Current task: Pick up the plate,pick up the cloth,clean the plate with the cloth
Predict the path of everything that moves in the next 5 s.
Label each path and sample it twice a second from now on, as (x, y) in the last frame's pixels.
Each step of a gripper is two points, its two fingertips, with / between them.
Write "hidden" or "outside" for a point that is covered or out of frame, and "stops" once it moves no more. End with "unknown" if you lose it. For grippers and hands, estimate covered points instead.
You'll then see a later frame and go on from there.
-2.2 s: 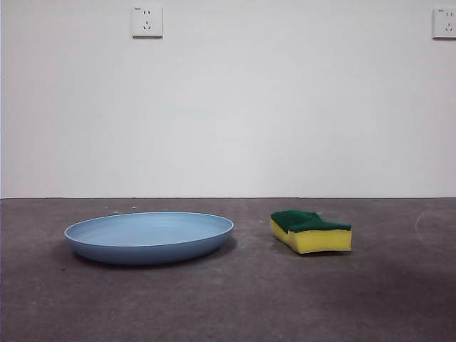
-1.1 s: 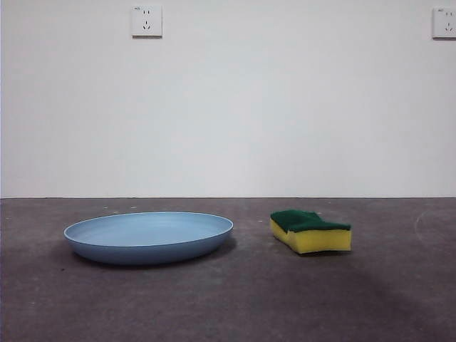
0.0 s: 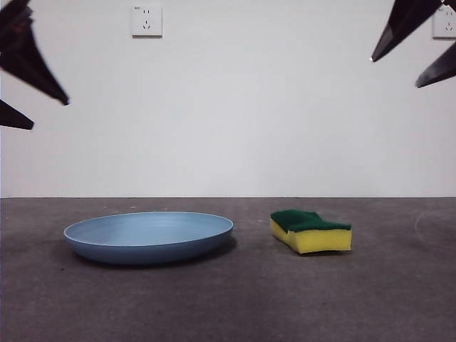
blue plate: (149, 237) (149, 237) (149, 237) (150, 228) (147, 204) (135, 158) (157, 160) (163, 159) (212, 143) (215, 150) (213, 158)
yellow and green sponge: (311, 232) (311, 232) (311, 232) (311, 232) (311, 232) (311, 232) (311, 224) (289, 170) (244, 108) (265, 136) (286, 159)
left gripper: (67, 103)/(32, 127) (106, 157)/(59, 174) (112, 220)/(67, 228) (106, 213)/(82, 215) (96, 182)/(89, 180) (83, 137)/(76, 135) (106, 135)/(100, 133) (112, 134)/(105, 132) (152, 125)/(146, 124) (154, 128)/(148, 127) (152, 132)/(145, 130)
right gripper: (371, 60)/(417, 85) (366, 57)/(420, 88) (366, 59)/(419, 90) (359, 58)/(412, 90) (336, 89)/(387, 114) (287, 184)/(330, 188) (294, 224)/(324, 218) (290, 165)/(298, 164) (244, 100)/(251, 103) (263, 130)/(270, 131) (283, 156)/(291, 155)

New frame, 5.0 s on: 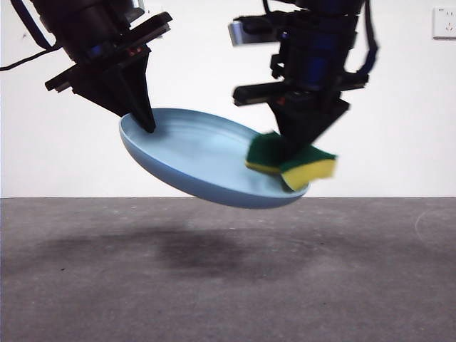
blue plate: (213, 158) (211, 161) (203, 168) (189, 171) (164, 202) (152, 233) (150, 237) stops
yellow and green sponge: (291, 160) (187, 140) (248, 185) (240, 156) (242, 99) (300, 38) (306, 38) (307, 125) (306, 210) (312, 232) (316, 234)
left gripper: (152, 132)/(145, 130) (151, 133)/(145, 130) (146, 134)/(140, 132) (134, 140)/(128, 138) (114, 176)/(107, 175) (106, 225)/(88, 222) (129, 157)/(87, 162) (90, 44)/(37, 61) (37, 7)/(5, 24) (22, 13)/(0, 30) (13, 28)/(1, 38)
right gripper: (288, 157)/(295, 155) (183, 136)/(192, 138) (249, 177)/(258, 176) (240, 151)/(248, 151) (242, 92)/(250, 95) (292, 26)/(301, 29) (301, 27)/(310, 30) (304, 118)/(312, 119) (305, 204)/(314, 204) (286, 223)/(330, 222) (277, 166)/(317, 167)

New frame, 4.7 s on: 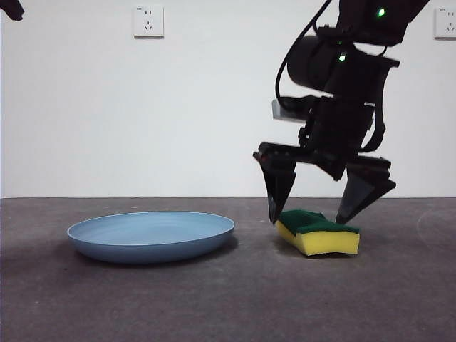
left gripper: (20, 19)/(0, 36) (7, 36)/(2, 40) (21, 10)/(19, 14) (36, 81)/(32, 87) (36, 82)/(33, 88) outside outside outside outside outside outside
right gripper: (274, 222)/(340, 222) (282, 117)/(298, 120) (356, 41)/(360, 45) (419, 50)/(423, 56) (419, 52)/(423, 58) (419, 52)/(423, 58) (419, 52)/(423, 58) (419, 52)/(423, 58) (419, 52)/(423, 58) (420, 53)/(425, 59) (424, 56)/(428, 62)

